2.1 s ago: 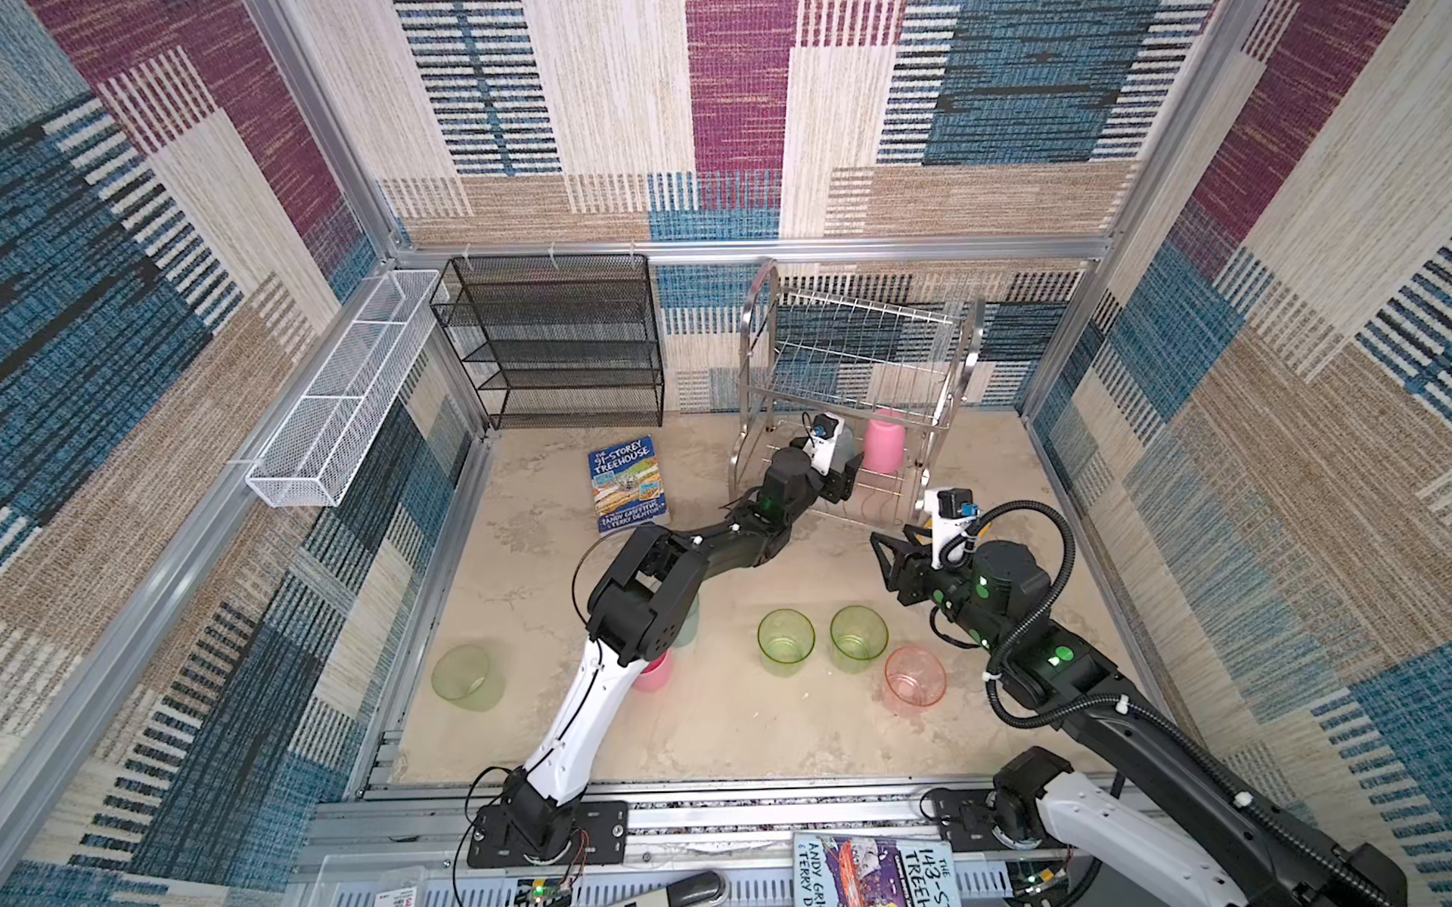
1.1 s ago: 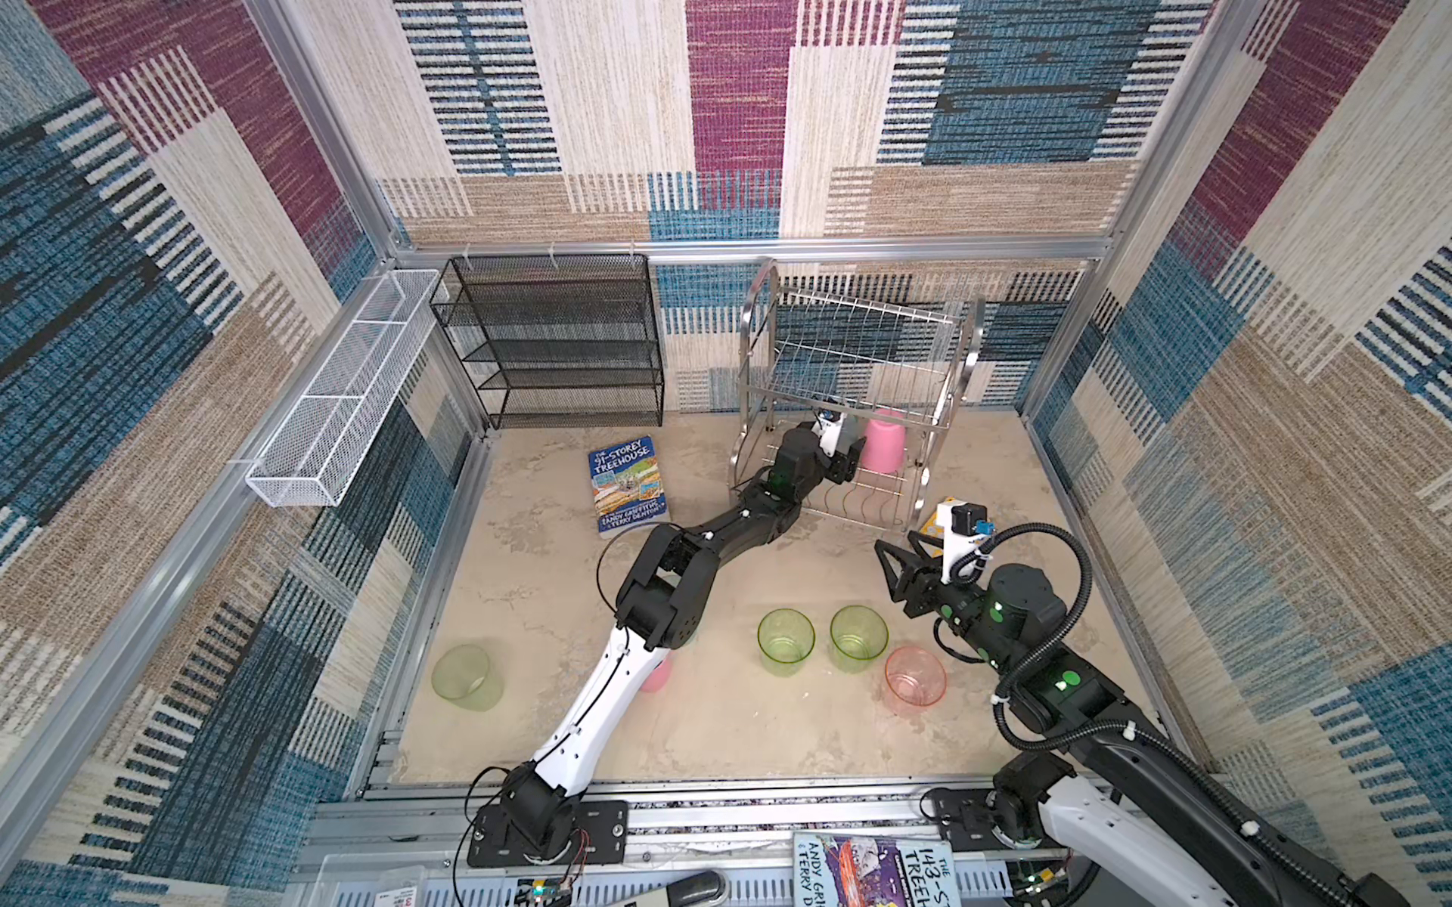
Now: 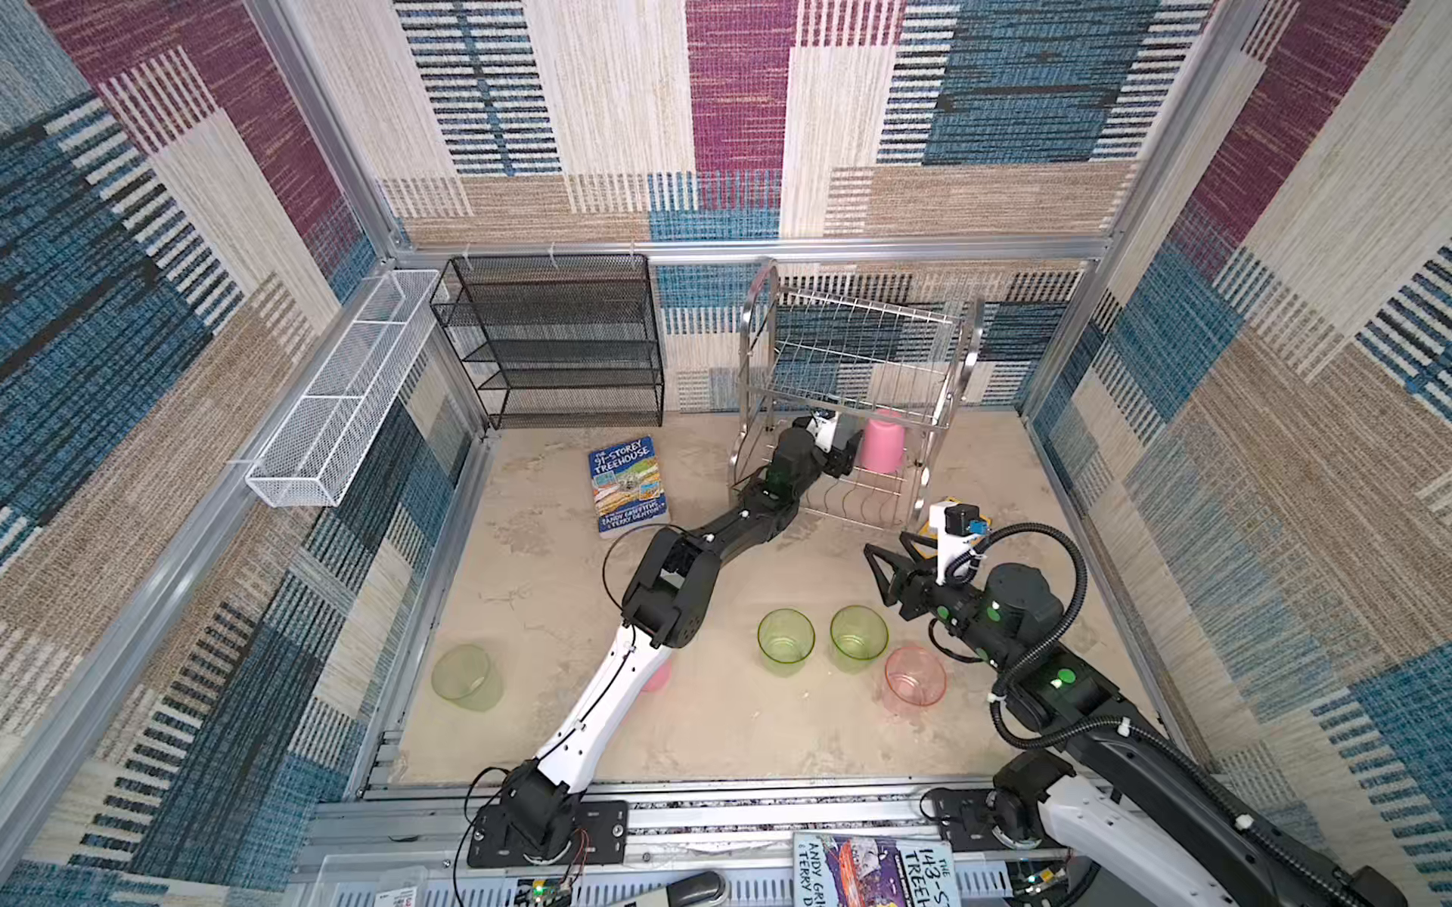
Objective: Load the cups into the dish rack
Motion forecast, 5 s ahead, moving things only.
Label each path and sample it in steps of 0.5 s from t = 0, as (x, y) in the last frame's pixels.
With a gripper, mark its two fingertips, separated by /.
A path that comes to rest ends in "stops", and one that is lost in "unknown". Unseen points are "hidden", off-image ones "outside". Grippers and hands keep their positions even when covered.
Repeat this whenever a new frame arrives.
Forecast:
robot's left gripper: (825, 414)/(861, 430) (825, 404)/(866, 423) (821, 410)/(862, 431) (810, 424)/(852, 446) (797, 451)/(839, 474) (758, 460)/(804, 478) (703, 503)/(751, 512) (665, 564)/(705, 575) (666, 584)/(702, 590) (679, 606)/(711, 614) (687, 605)/(714, 615)
robot's right gripper: (865, 548)/(899, 537) (865, 546)/(904, 533) (867, 546)/(905, 532) (865, 546)/(903, 533) (867, 539)/(905, 529) (845, 535)/(882, 528) (802, 556)/(840, 544) (795, 566)/(833, 552) (808, 533)/(844, 523) (825, 555)/(860, 545) (825, 554)/(860, 545)

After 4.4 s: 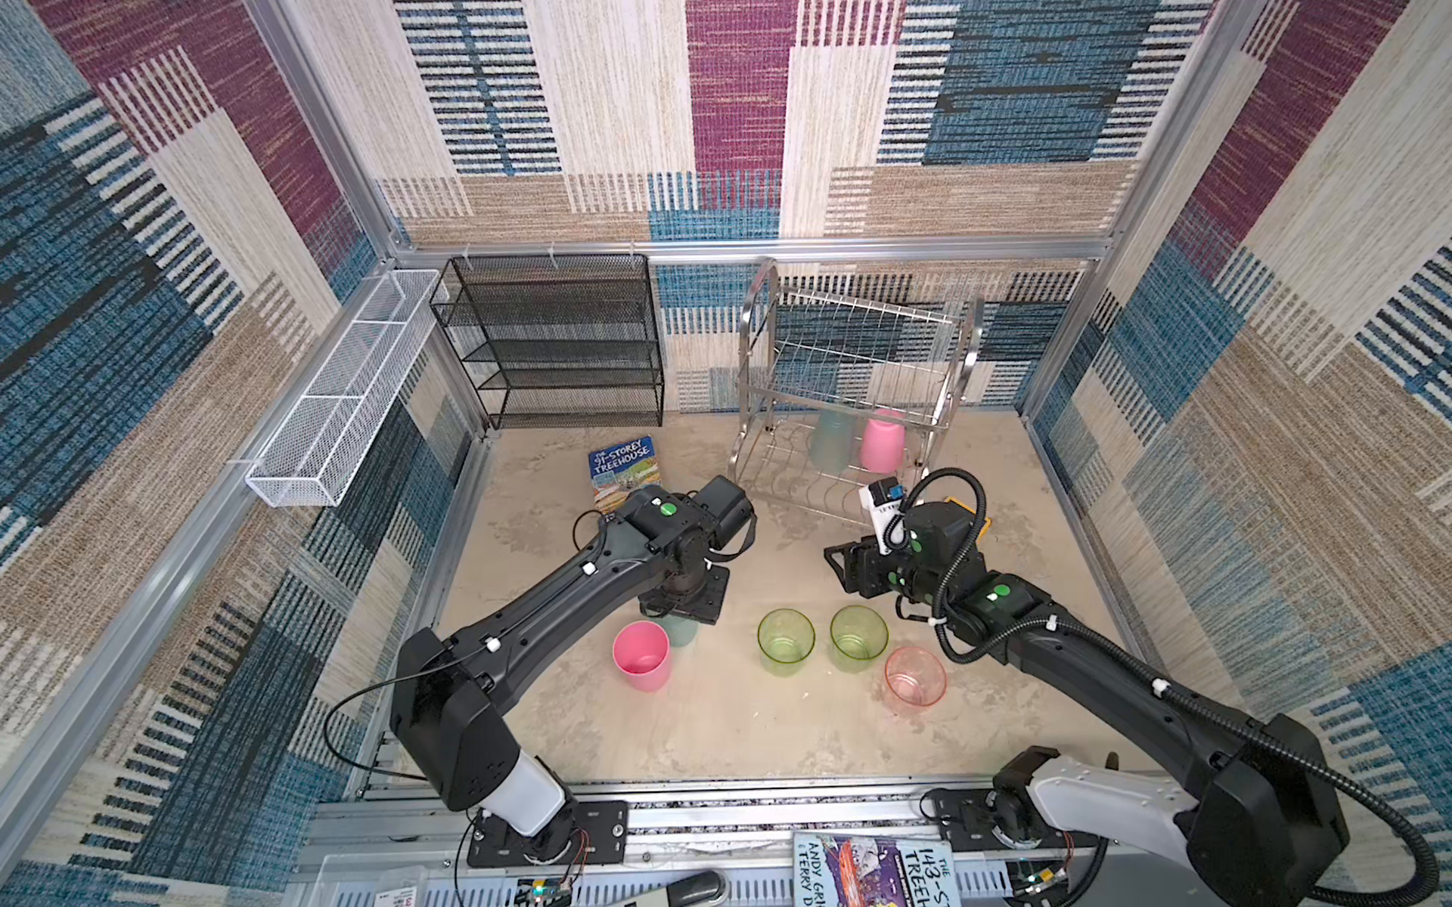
translucent teal cup: (674, 614) (674, 614) (674, 614) (674, 614) hidden hidden (706, 531) (728, 512) (749, 488) stops
robot's left gripper: (674, 604)/(707, 613) (688, 604)/(717, 614) (689, 605)/(705, 611) (691, 608)/(700, 611) (704, 584)/(708, 585) (712, 542)/(716, 542) (708, 523)/(712, 523) (725, 505)/(728, 503) (741, 477)/(743, 475) stops
robot's right gripper: (825, 553)/(860, 543) (825, 555)/(860, 546) (829, 561)/(864, 552) (832, 563)/(867, 555) (831, 559)/(866, 551) (832, 551)/(868, 546) (811, 536)/(845, 538) (786, 498)/(811, 516) (802, 475)/(814, 510) (792, 469)/(796, 507) (780, 460)/(782, 496)

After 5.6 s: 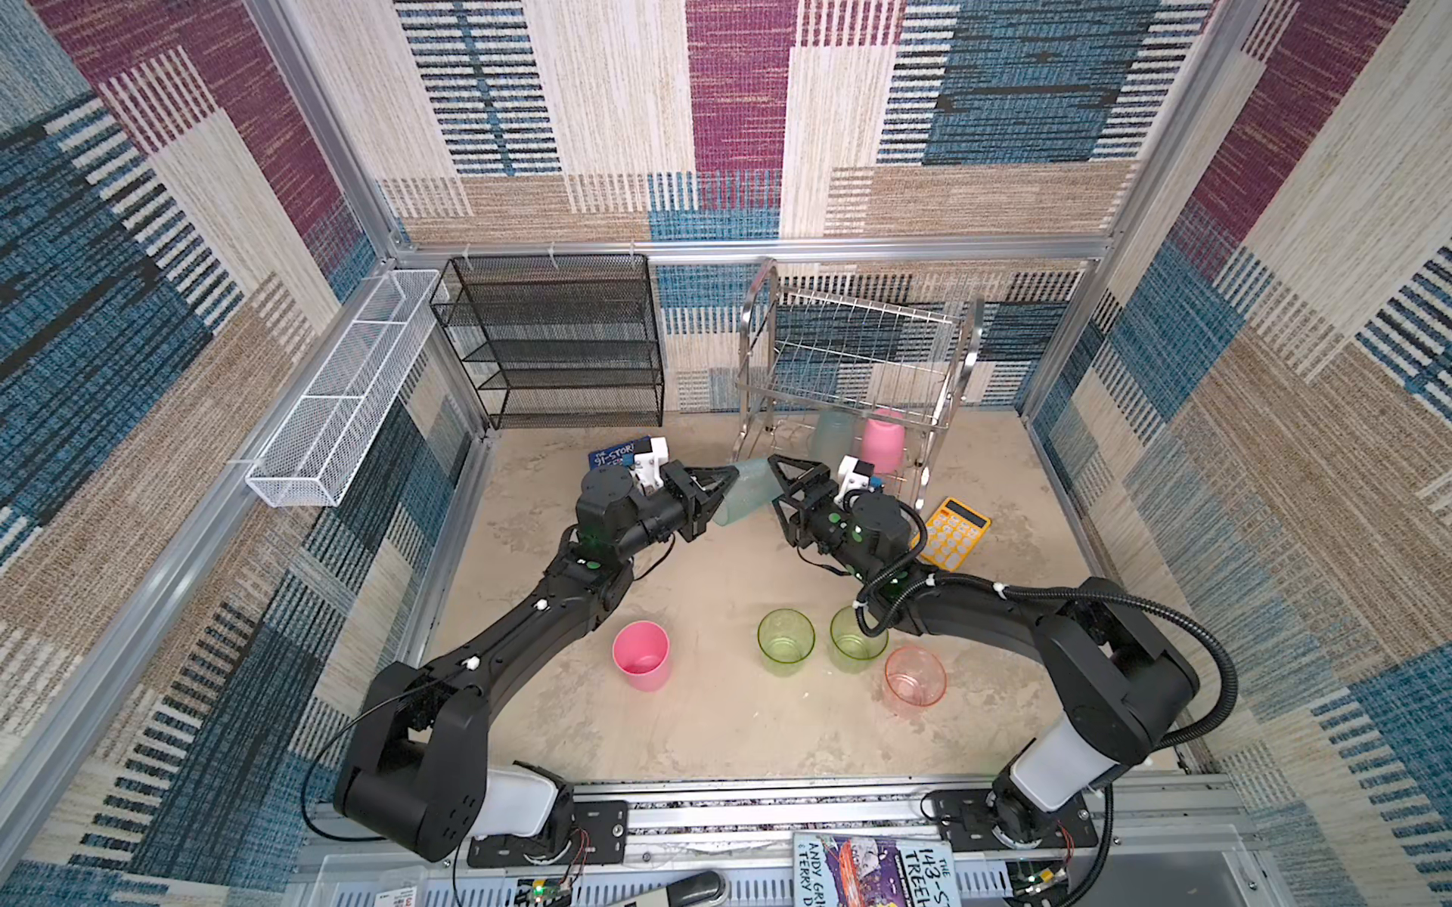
translucent teal cup: (746, 488) (745, 489) (747, 490) (750, 491) (756, 491) (770, 487) (784, 481) (799, 474) (801, 468) (801, 461) (793, 449)
robot's left gripper: (735, 473)/(736, 470) (737, 476)/(737, 472) (741, 475)/(741, 471) (742, 478)/(742, 472) (733, 486)/(734, 461) (698, 484)/(728, 451) (657, 502)/(708, 488) (642, 503)/(696, 499) stops
robot's right gripper: (771, 459)/(772, 494) (763, 455)/(763, 490) (757, 452)/(758, 486) (759, 456)/(759, 483) (768, 453)/(772, 478) (782, 456)/(801, 474) (787, 471)/(821, 478) (780, 471)/(820, 470) (775, 472)/(817, 467) (780, 465)/(821, 459) (769, 448)/(809, 443)

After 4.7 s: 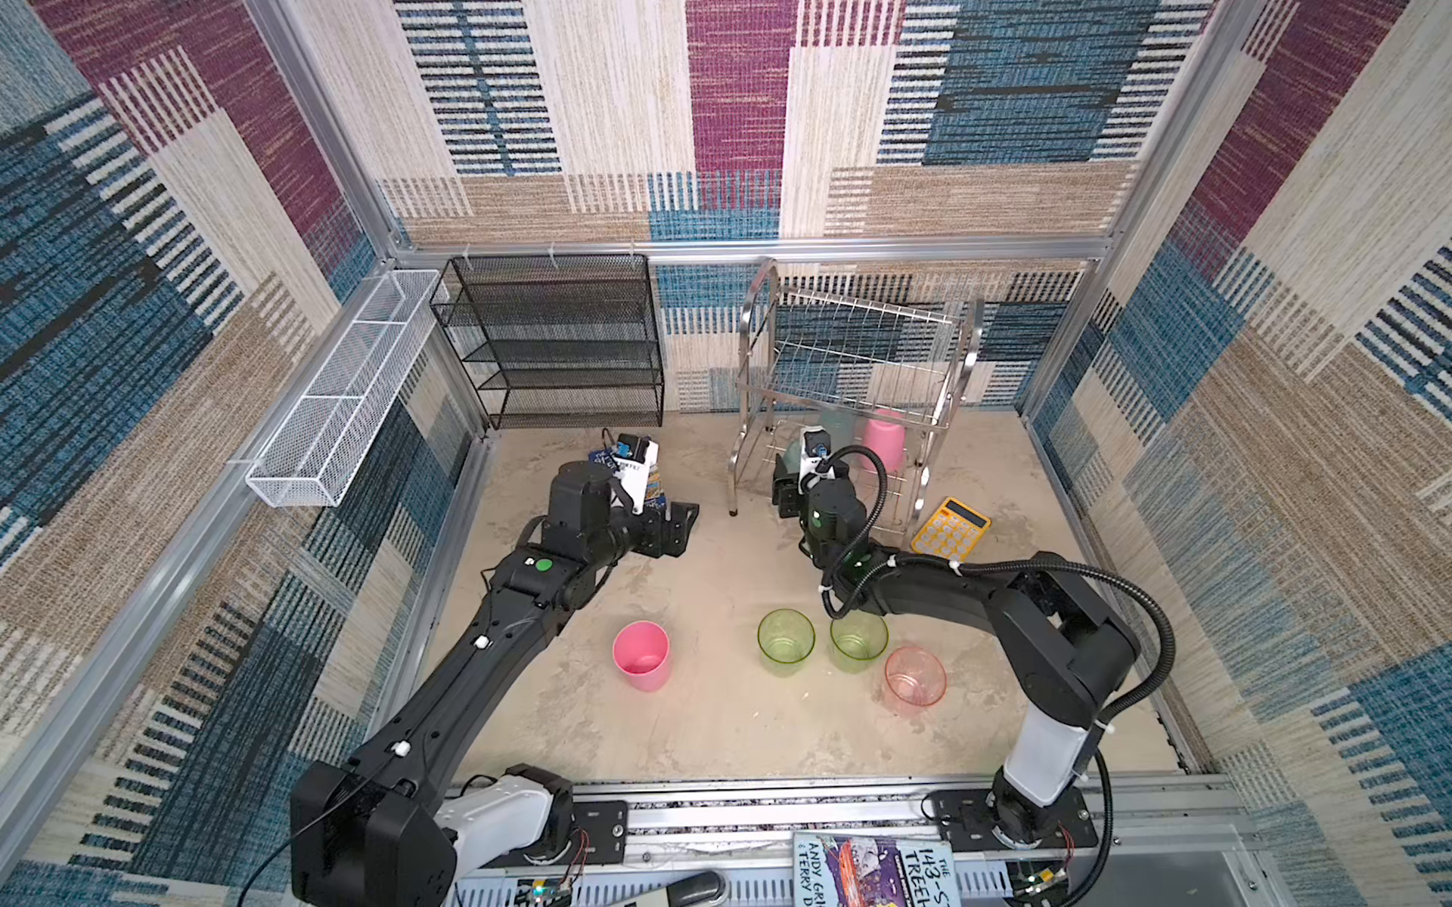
translucent teal cup: (799, 453) (789, 446) (778, 440) (780, 435) stops
robot's right gripper: (779, 457)/(820, 452) (768, 438)/(807, 434) (759, 429)/(797, 425) (760, 421)/(797, 419) (761, 415)/(797, 413) (764, 406)/(799, 406) (773, 400)/(808, 402) (772, 399)/(812, 401) (772, 409)/(817, 410) (770, 419)/(817, 417) (762, 440)/(811, 434)

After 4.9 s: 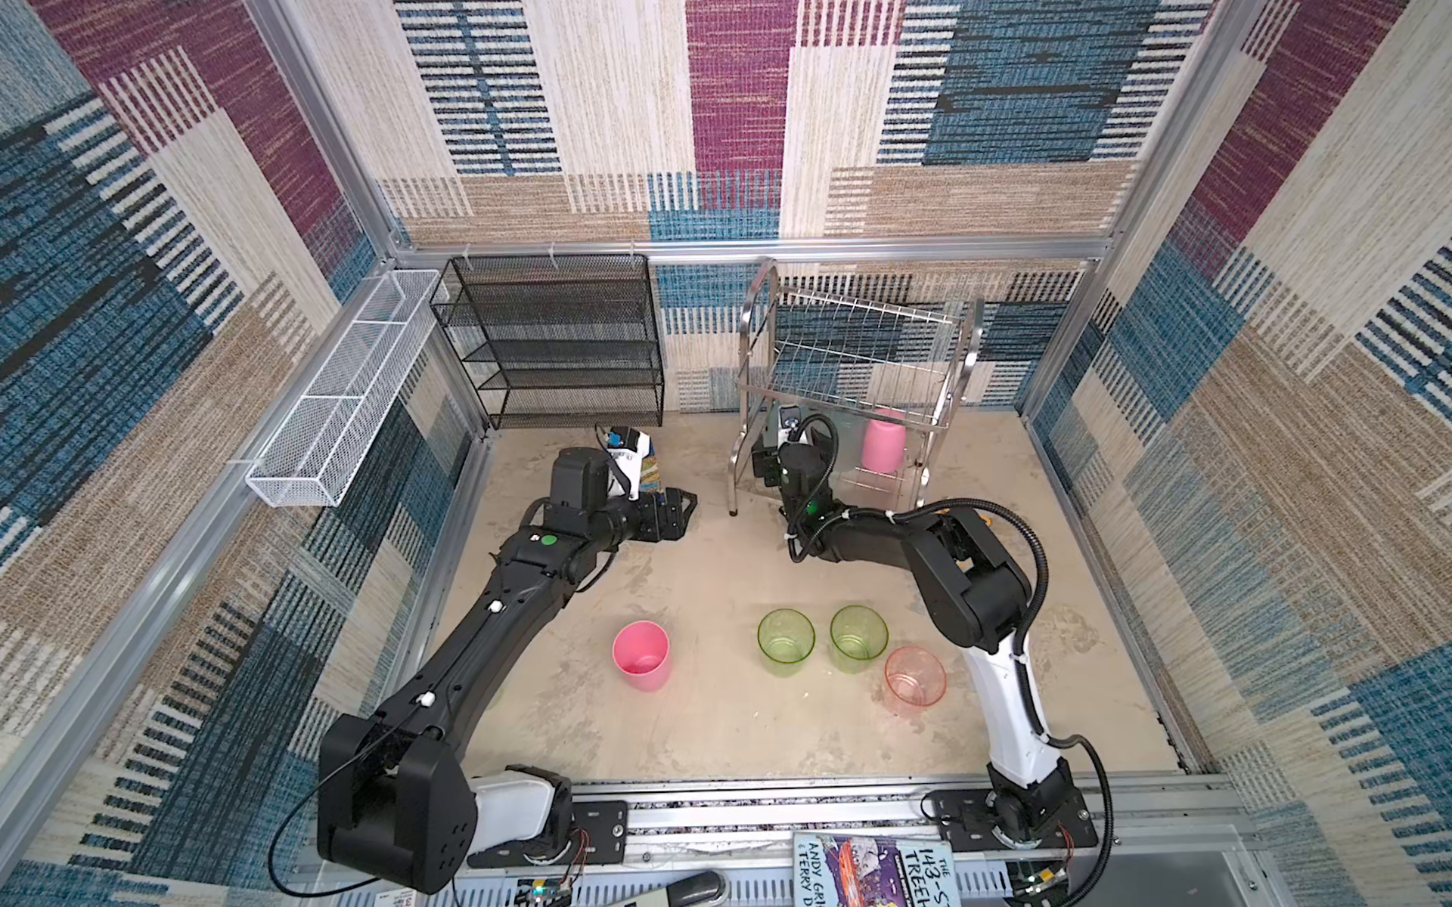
translucent green cup: (785, 639) (785, 639) (785, 639) (785, 639) (785, 639) (785, 639) (785, 639) (785, 639) (781, 637) (770, 620) (759, 582)
robot's left gripper: (645, 497)/(694, 500) (639, 504)/(687, 502) (626, 515)/(676, 513) (603, 531)/(654, 525) (660, 581)/(709, 586) (743, 610)/(779, 627) (761, 624)/(788, 642) (759, 623)/(774, 632) (764, 621)/(769, 625) (753, 612)/(756, 614) (723, 578)/(726, 578)
robot's right gripper: (764, 435)/(812, 429) (748, 471)/(798, 457) (755, 514)/(802, 495) (786, 558)/(832, 542) (794, 564)/(837, 554) (837, 561)/(880, 562) (836, 572)/(878, 575) (834, 573)/(875, 576) (836, 571)/(876, 573) (834, 567)/(875, 569) (825, 545)/(864, 553)

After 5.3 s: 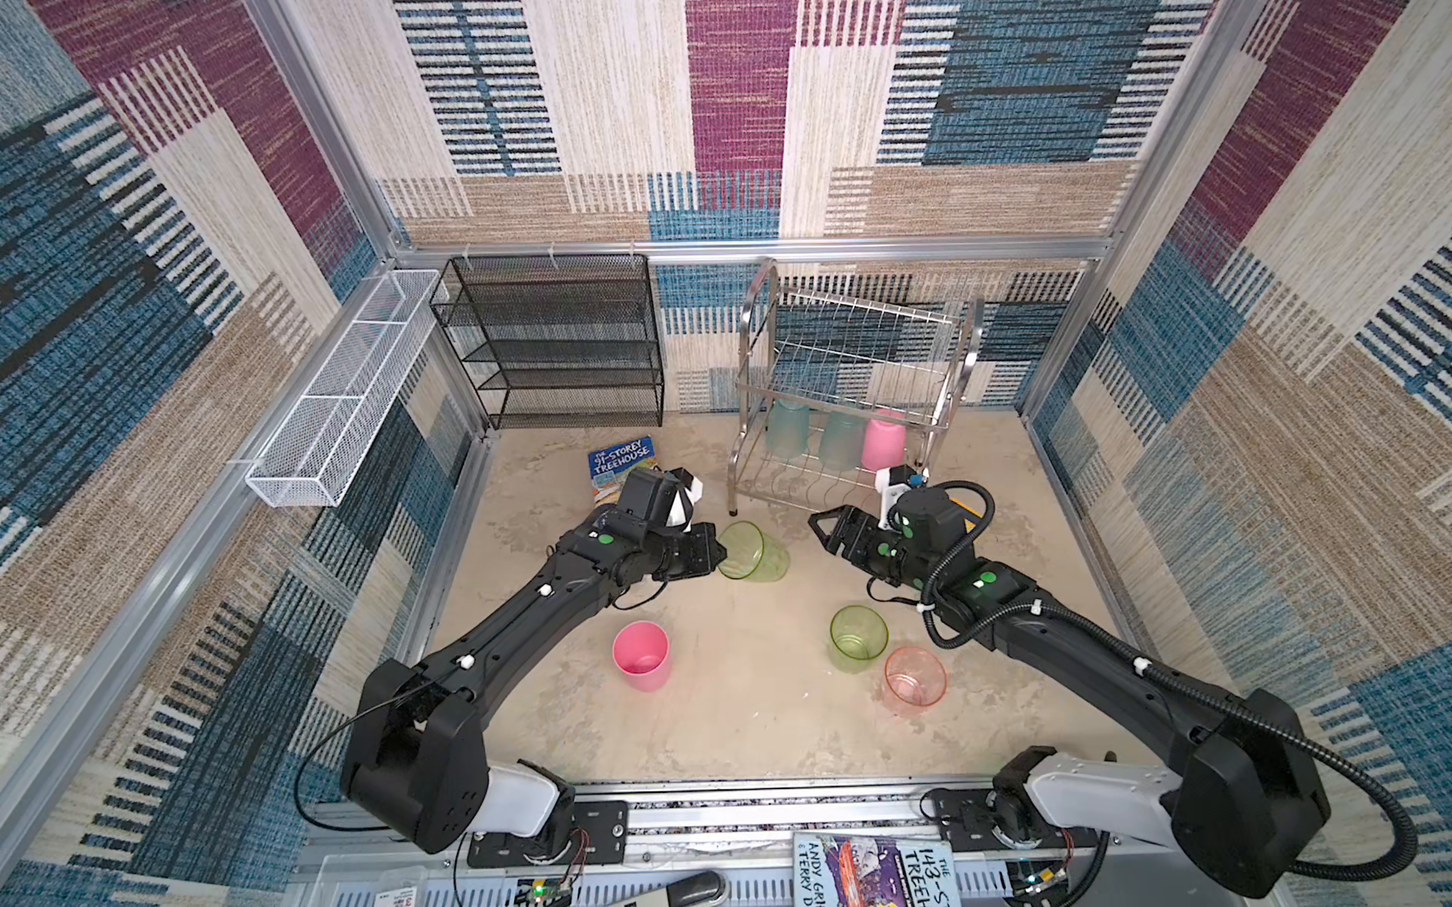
translucent green cup: (753, 553) (749, 517) (756, 507) (764, 505) (770, 507) (771, 506) (778, 503) (789, 499) (807, 492) (818, 488) (824, 482)
robot's left gripper: (723, 555)/(726, 554) (722, 529)/(723, 528) (732, 518)/(733, 516) (738, 518)/(739, 516) (752, 522)/(753, 521) (750, 528)/(757, 515) (733, 540)/(751, 522) (707, 548)/(738, 525) (684, 517)/(734, 499) (663, 508)/(718, 503) (659, 516)/(714, 517)
robot's right gripper: (811, 519)/(841, 537) (806, 496)/(821, 531) (793, 483)/(802, 528) (784, 476)/(791, 523) (783, 476)/(786, 516) (784, 474)/(787, 512) (792, 473)/(800, 509) (802, 468)/(822, 498) (817, 459)/(852, 481) (819, 463)/(861, 476) (833, 464)/(873, 476)

